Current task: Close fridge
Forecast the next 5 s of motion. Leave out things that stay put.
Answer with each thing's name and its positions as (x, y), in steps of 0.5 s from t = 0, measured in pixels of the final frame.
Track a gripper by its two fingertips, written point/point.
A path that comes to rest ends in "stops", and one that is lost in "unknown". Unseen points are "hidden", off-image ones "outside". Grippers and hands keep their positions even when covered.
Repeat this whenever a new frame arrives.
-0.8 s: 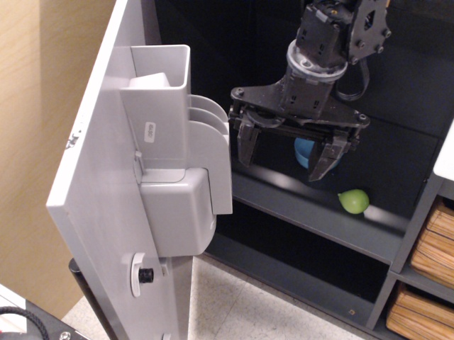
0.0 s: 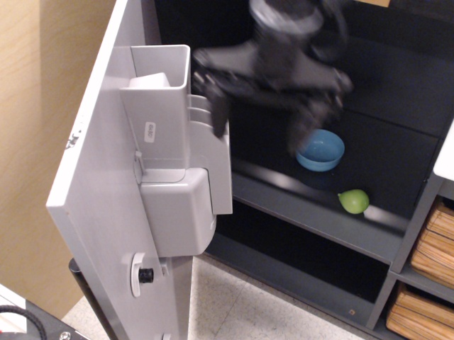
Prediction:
grey fridge door: (138, 177) (137, 177) (136, 177) (142, 178) (148, 178) (221, 175) (240, 173) (241, 173) (241, 173) (266, 167) (283, 158)
black robot gripper: (219, 137)/(293, 153) (146, 122)/(227, 136) (72, 107)/(161, 119) (79, 121)/(172, 133) (87, 136)/(184, 147) (200, 117)/(285, 117) (226, 78)/(319, 73) (195, 133)/(278, 135) (164, 188)/(237, 198) (186, 192)/(255, 197) (234, 161)/(297, 163)

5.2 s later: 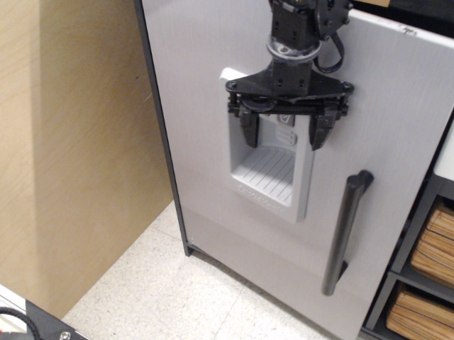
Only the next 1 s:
black robot gripper: (253, 148)/(314, 150) (267, 139)/(326, 139) (272, 137)/(331, 136)

